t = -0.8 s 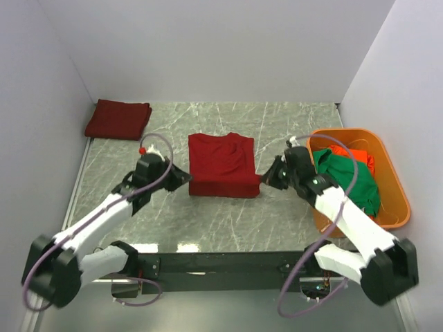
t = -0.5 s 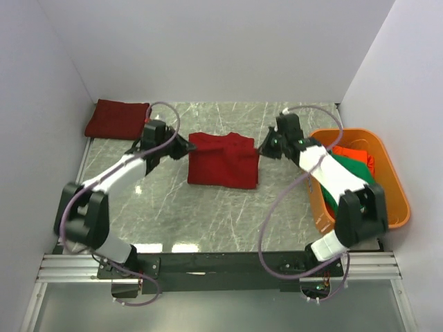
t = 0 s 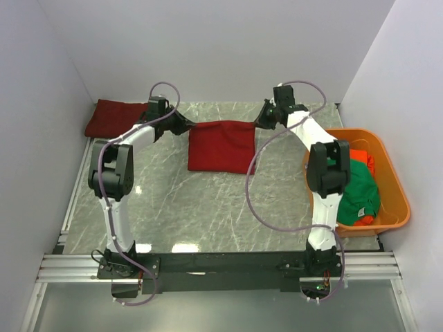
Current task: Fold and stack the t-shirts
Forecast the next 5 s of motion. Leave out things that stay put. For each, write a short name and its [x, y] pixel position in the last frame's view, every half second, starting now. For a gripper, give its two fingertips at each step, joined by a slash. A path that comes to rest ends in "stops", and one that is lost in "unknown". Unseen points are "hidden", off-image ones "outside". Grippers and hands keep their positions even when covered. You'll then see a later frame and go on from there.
red t-shirt: [221, 147] [220, 148] [220, 148] [219, 147] [204, 141] [169, 126] [148, 117] [136, 113] [130, 111] [124, 110] [121, 113]
robot's left gripper: [195, 125]/[195, 125] [174, 130]/[182, 119] [183, 147]/[194, 138] [193, 142]/[198, 140] [181, 125]/[181, 125] [146, 106]/[146, 106] [135, 96]/[135, 96] [127, 81]/[127, 81] [120, 81]/[120, 81] [108, 81]/[108, 81] [99, 89]/[101, 89]
robot's right gripper: [254, 125]/[254, 125] [252, 130]/[262, 135] [248, 147]/[258, 152] [246, 150]/[256, 154] [233, 159]/[242, 162] [238, 161]/[247, 163] [236, 165]/[244, 167] [236, 164]/[244, 166] [234, 164]/[243, 166] [231, 164]/[240, 166] [230, 164]/[239, 165]

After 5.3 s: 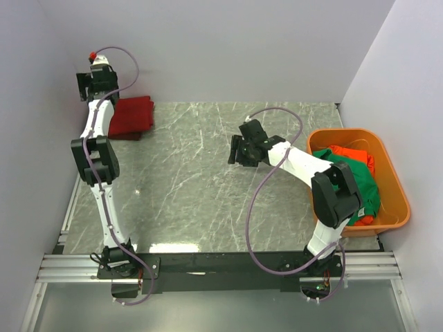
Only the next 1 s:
robot's left gripper: [85, 94]/[107, 92] [143, 115]/[164, 106] [180, 171]/[203, 169]
robot's right gripper: [229, 162]/[242, 164] [236, 158]/[254, 161] [261, 172]/[280, 176]

